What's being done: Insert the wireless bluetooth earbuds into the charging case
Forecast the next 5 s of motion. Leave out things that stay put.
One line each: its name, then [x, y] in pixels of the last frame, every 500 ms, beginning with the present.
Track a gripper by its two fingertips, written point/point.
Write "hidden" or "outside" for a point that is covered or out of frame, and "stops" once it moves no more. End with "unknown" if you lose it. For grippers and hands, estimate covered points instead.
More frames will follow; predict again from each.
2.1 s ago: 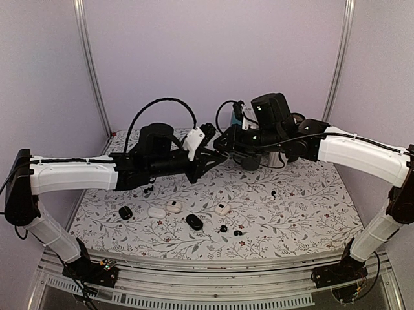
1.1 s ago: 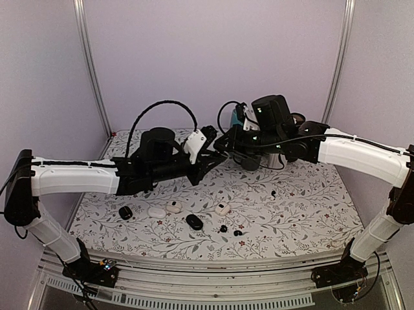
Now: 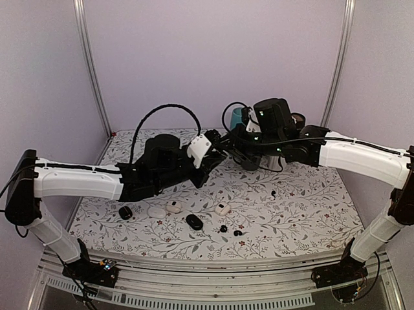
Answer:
black charging case: [221, 151] [221, 147] [223, 143] [225, 142] [225, 146] [226, 150] [226, 154] [227, 154] [227, 156] stops
robot's left gripper: [215, 154]/[219, 158] [217, 151]/[221, 155] [219, 147]/[223, 151] [218, 142]/[222, 146] [218, 145]/[220, 149] [220, 153]/[220, 157] [221, 158]/[220, 161] [221, 157]/[220, 161] [222, 158]/[220, 162] stops
robot's right gripper: [219, 144]/[222, 146] [222, 144]/[230, 149] [223, 141]/[234, 146] [229, 132]/[240, 136] [230, 125]/[241, 126] [225, 131]/[238, 123] [223, 138]/[235, 126] [228, 135]/[240, 123] [224, 142]/[235, 129] [225, 145]/[237, 131] [224, 149]/[236, 134]

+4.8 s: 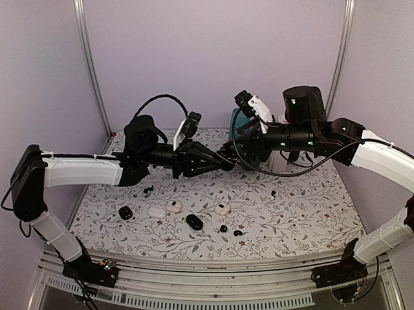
black charging case: [227, 157] [227, 158] [227, 158] [225, 150] [227, 158] [225, 168] [224, 173] [224, 171] [224, 169] [224, 166] [222, 159]
robot's left gripper: [221, 161]/[220, 164] [221, 163]/[220, 166] [223, 162]/[221, 165] [221, 155]/[221, 158] [220, 162]/[218, 166] [219, 172]/[216, 176] [218, 176]/[215, 180] [218, 177]/[214, 181] [219, 175]/[216, 178] [220, 168]/[218, 173] [218, 162]/[216, 166]
robot's right gripper: [225, 147]/[237, 132] [224, 150]/[236, 135] [226, 151]/[238, 136] [228, 158]/[239, 143] [225, 144]/[236, 132] [220, 149]/[230, 136] [219, 157]/[227, 142] [218, 158]/[226, 143] [220, 159]/[227, 144] [222, 161]/[230, 146] [229, 147]/[241, 135]

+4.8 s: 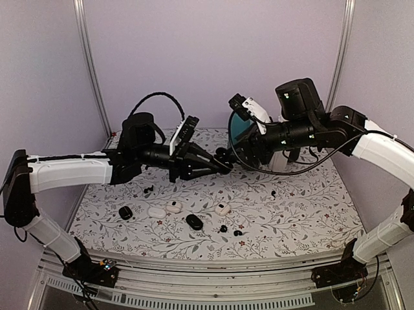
black charging case: [224, 161] [219, 154] [208, 144] [203, 141] stops
black earbud: [273, 194] [273, 194] [273, 194] [273, 194] [273, 194] [273, 194] [272, 193] [272, 193] [271, 176] [260, 183] [259, 202]
robot's left gripper: [219, 164]/[217, 169] [214, 158]/[213, 163] [203, 148]/[204, 153] [199, 146]/[200, 150] [198, 145]/[199, 150] [198, 145]/[199, 150] [198, 145]/[199, 150] [198, 145]/[198, 149] [199, 146]/[200, 150] [200, 150]/[201, 152] [197, 146]/[198, 149]
robot's right gripper: [226, 154]/[237, 140] [238, 140]/[253, 132] [264, 169]/[278, 170] [269, 188]/[279, 191] [272, 187]/[279, 190] [272, 189]/[277, 191] [271, 189]/[274, 190] [271, 188]/[274, 189] [269, 170]/[272, 171] [257, 166]/[260, 167] [256, 211]/[260, 210]

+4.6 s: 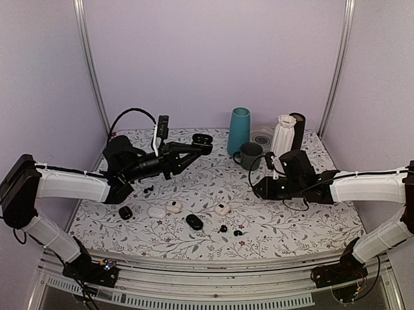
black charging case: [202, 144] [201, 143] [199, 143] [198, 142] [198, 141] [197, 141] [197, 141] [197, 141] [196, 143] [204, 144] [216, 144]
black earbud: [257, 196] [259, 205] [260, 214] [261, 220] [262, 220] [262, 220] [262, 220] [260, 213] [255, 189] [248, 153] [239, 140]
robot's left gripper: [199, 149]/[200, 151] [197, 147]/[198, 149] [196, 147]/[197, 150] [196, 147]/[197, 149] [195, 146]/[196, 148] [194, 145]/[195, 148] [194, 145]/[195, 148] [193, 145]/[194, 148] [192, 147]/[193, 149] [200, 149]/[200, 151] [215, 151]/[214, 153]
robot's right gripper: [254, 187]/[257, 188] [257, 213]/[262, 213] [256, 211]/[265, 210] [257, 214]/[265, 214] [259, 216]/[267, 214] [257, 217]/[265, 214] [257, 217]/[264, 215] [258, 215]/[262, 214] [254, 186]/[258, 186] [247, 145]/[250, 145] [236, 132]/[239, 131]

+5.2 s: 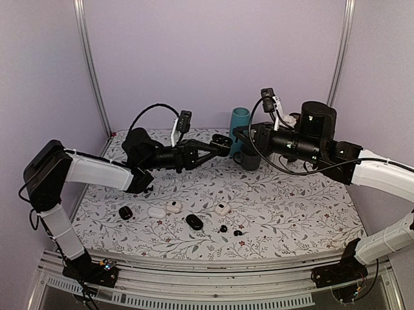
black charging case: [221, 145] [221, 144] [221, 143] [217, 140] [215, 137] [214, 137] [214, 136] [212, 135] stops
black earbud: [236, 138] [231, 137] [226, 136] [222, 134] [219, 132] [218, 132] [217, 131] stops
robot's left gripper: [218, 150]/[217, 152] [220, 152]/[219, 154] [218, 148]/[218, 150] [215, 144]/[215, 147] [213, 141]/[213, 145] [212, 141]/[212, 145] [211, 141]/[211, 144] stops
robot's right gripper: [234, 131]/[236, 131] [228, 136]/[230, 135] [224, 132]/[227, 132] [223, 130]/[225, 129] [219, 128]/[221, 127] [218, 129]/[221, 129] [217, 129]/[222, 128] [215, 128]/[222, 126] [214, 127]/[226, 126] [214, 124]/[226, 124] [221, 108]/[230, 110]

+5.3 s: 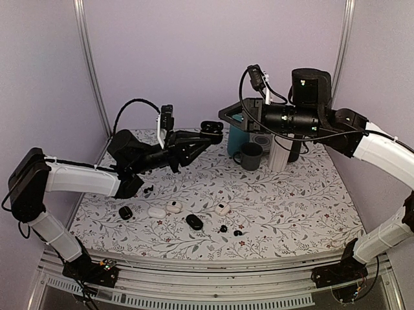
black charging case: [212, 132] [212, 133] [212, 134] [212, 133] [211, 133] [212, 135] [213, 137] [213, 139] [213, 141] stops
black earbud: [217, 128] [217, 129] [217, 130] [217, 131] [216, 130] [217, 131] [218, 134] [218, 136] [218, 138] [219, 140] [219, 142]
robot's left gripper: [210, 138]/[210, 141] [210, 138]/[210, 141] [210, 139]/[210, 142] [210, 139]/[210, 142] [209, 138]/[209, 141] [210, 140]/[210, 143] [210, 142]/[210, 146] [211, 145]/[209, 149] [210, 146]/[209, 150] stops
robot's right gripper: [220, 114]/[226, 116] [217, 124]/[223, 126] [214, 125]/[221, 127] [213, 127]/[220, 128] [219, 122]/[226, 123] [218, 116]/[228, 116] [214, 120]/[224, 119] [214, 124]/[226, 122] [213, 126]/[225, 122] [215, 130]/[226, 123] [217, 134]/[226, 125]

